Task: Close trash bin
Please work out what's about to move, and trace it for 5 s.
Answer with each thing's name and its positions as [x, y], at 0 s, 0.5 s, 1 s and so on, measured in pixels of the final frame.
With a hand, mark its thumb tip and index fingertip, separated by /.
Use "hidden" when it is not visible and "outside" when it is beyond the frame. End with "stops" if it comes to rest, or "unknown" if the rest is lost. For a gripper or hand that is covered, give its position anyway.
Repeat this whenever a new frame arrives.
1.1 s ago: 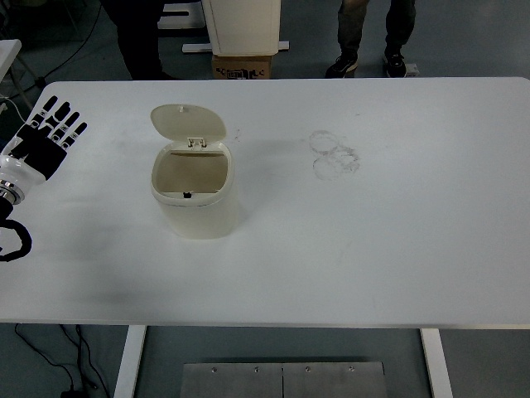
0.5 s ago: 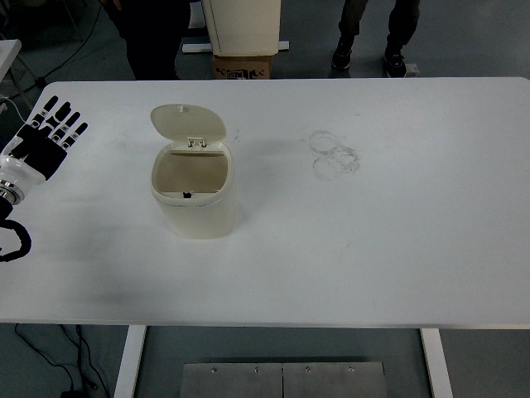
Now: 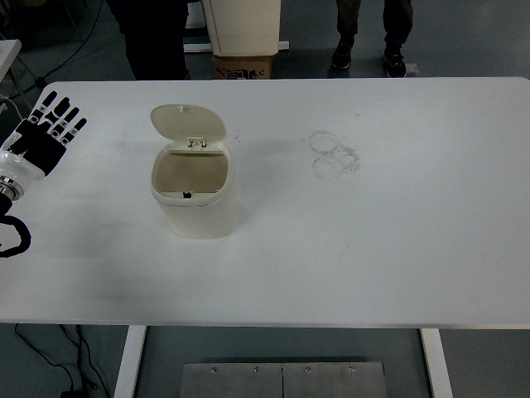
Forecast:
cream trash bin lid: [188, 124] [188, 124] [188, 124] [188, 124] [188, 124] [188, 124] [188, 124] [188, 124] [188, 124] [187, 140] [188, 162]
black and white robot hand: [68, 103]/[55, 93] [67, 101]/[55, 90] [62, 92]/[45, 78] [63, 81]/[43, 61] [96, 76]/[83, 46] [119, 81]/[117, 34] [154, 93]/[172, 35] [179, 118]/[209, 59] [200, 144]/[237, 87] [200, 174]/[243, 121] [192, 206]/[238, 155]

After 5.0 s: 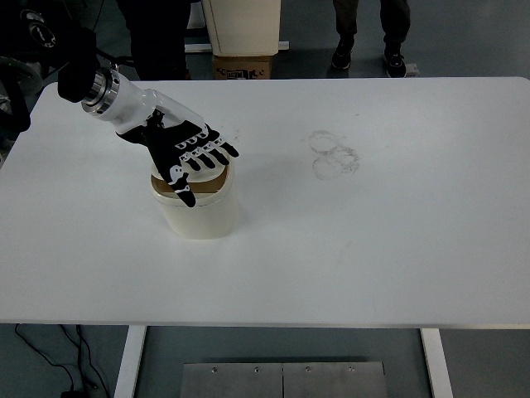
black and white robot hand: [192, 206]/[238, 155] [185, 211]/[230, 162] [183, 218]/[227, 170] [184, 222]/[228, 174] [186, 193]/[225, 144] [175, 123]/[201, 70] [153, 96]/[166, 48] [118, 82]/[113, 44] [87, 91]/[73, 59] [75, 94]/[58, 68] [75, 107]/[56, 84]

